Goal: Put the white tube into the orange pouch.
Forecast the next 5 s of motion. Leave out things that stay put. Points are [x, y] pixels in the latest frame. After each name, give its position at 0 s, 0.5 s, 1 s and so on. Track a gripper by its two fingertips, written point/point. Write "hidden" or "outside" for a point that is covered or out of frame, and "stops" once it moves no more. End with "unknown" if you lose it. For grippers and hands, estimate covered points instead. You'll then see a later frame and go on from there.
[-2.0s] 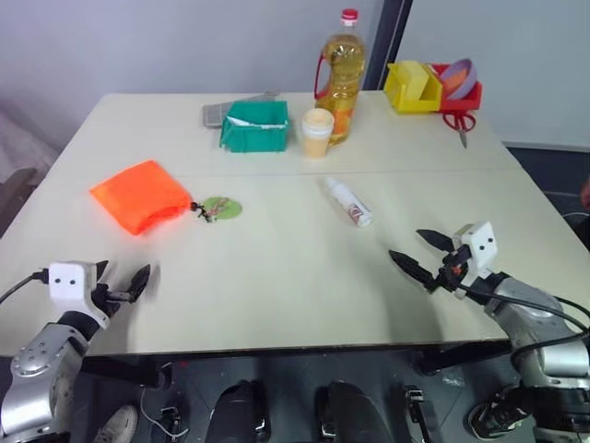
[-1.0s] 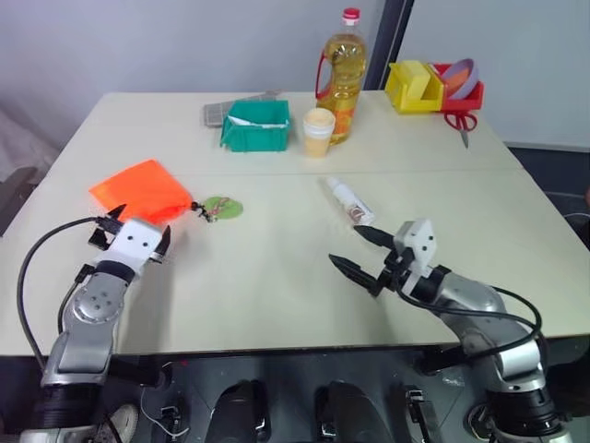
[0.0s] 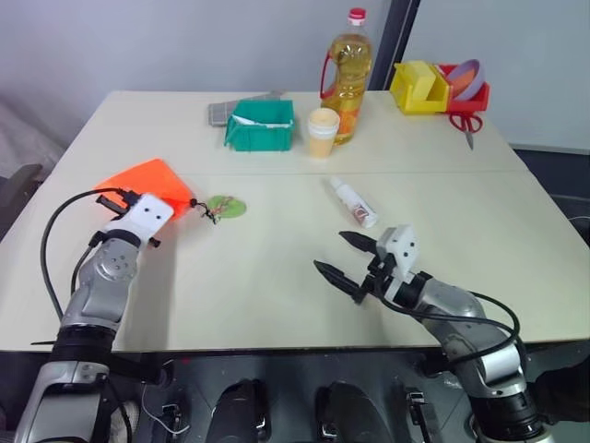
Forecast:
orange drawstring pouch: [146, 194] [171, 198] [196, 215] [196, 221] [197, 221] [199, 221] [209, 225] [222, 230] [227, 236] [231, 241] [232, 244]
white tube: [355, 202] [355, 202] [355, 202] [355, 202] [332, 213] [276, 244] [261, 237] [247, 233] [241, 235] [236, 235] hidden
green ring charm: [226, 207] [230, 208] [237, 211] [237, 212] [237, 212] [238, 212] [236, 214] [234, 217] [244, 216] stops
left gripper: [163, 209]/[170, 212] [196, 211]/[202, 215] [221, 218]/[227, 222] [202, 216]/[208, 219] [207, 217]/[213, 221] [221, 219]/[226, 222] [241, 227]/[245, 230] [264, 236]/[267, 240] [258, 248]/[261, 251] [253, 257]/[254, 260] [230, 259]/[249, 287]
right gripper: [313, 261]/[338, 233] [318, 247]/[344, 222] [346, 222]/[375, 206] [354, 217]/[378, 208] [338, 229]/[355, 221] [292, 262]/[305, 246] [276, 253]/[288, 239] [263, 246]/[272, 234] [261, 256]/[278, 231] [270, 272]/[290, 237] [284, 229]/[309, 205]

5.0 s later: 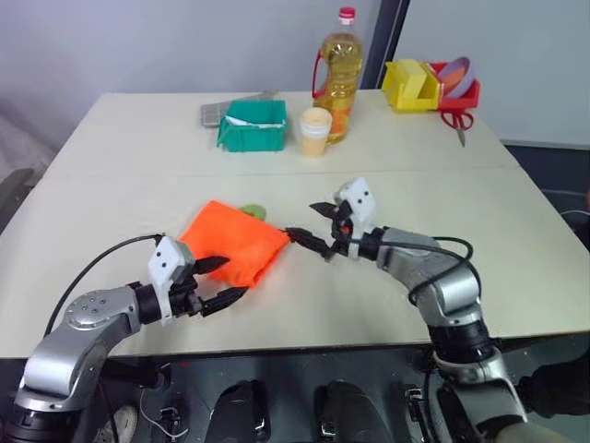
orange drawstring pouch: [232, 244] [230, 244] [227, 249] [227, 256] [229, 256] [229, 256] [229, 256] [231, 254] [234, 253] [232, 251] [228, 249]
green ring charm: [248, 216] [247, 217] [253, 225] [260, 231] [262, 230] [262, 229] [275, 217] [297, 193] [308, 177] [302, 160] [292, 155]
left gripper: [230, 259]/[249, 287] [231, 257]/[251, 285] [231, 257]/[251, 285] [230, 258]/[251, 285] [230, 256]/[251, 283] [231, 255]/[252, 281] [230, 251]/[253, 276] [252, 233]/[269, 257] [271, 223]/[285, 247] [263, 214]/[285, 242] [265, 207]/[292, 238]
right gripper: [284, 229]/[309, 205] [263, 218]/[288, 199] [261, 240]/[275, 227] [260, 256]/[267, 246] [263, 248]/[277, 232] [268, 239]/[276, 229] [284, 219]/[289, 215] [309, 199]/[315, 194] [321, 183]/[328, 179] [315, 167]/[323, 163] [306, 162]/[314, 158]

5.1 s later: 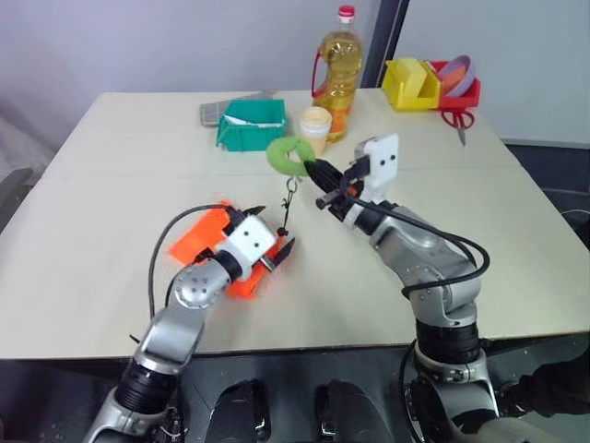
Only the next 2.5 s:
green ring charm: [290, 156] [282, 159] [281, 161] [282, 162] [283, 162] [325, 147]
left gripper: [266, 206]/[295, 237] [266, 210]/[300, 235] [276, 216]/[306, 236] [280, 222]/[297, 232] [281, 227]/[290, 231] [277, 256]/[284, 261]
right gripper: [304, 163]/[312, 159] [296, 166]/[303, 162] [295, 166]/[302, 163] [295, 167]/[303, 164] [297, 168]/[304, 164] [337, 151]/[345, 147]

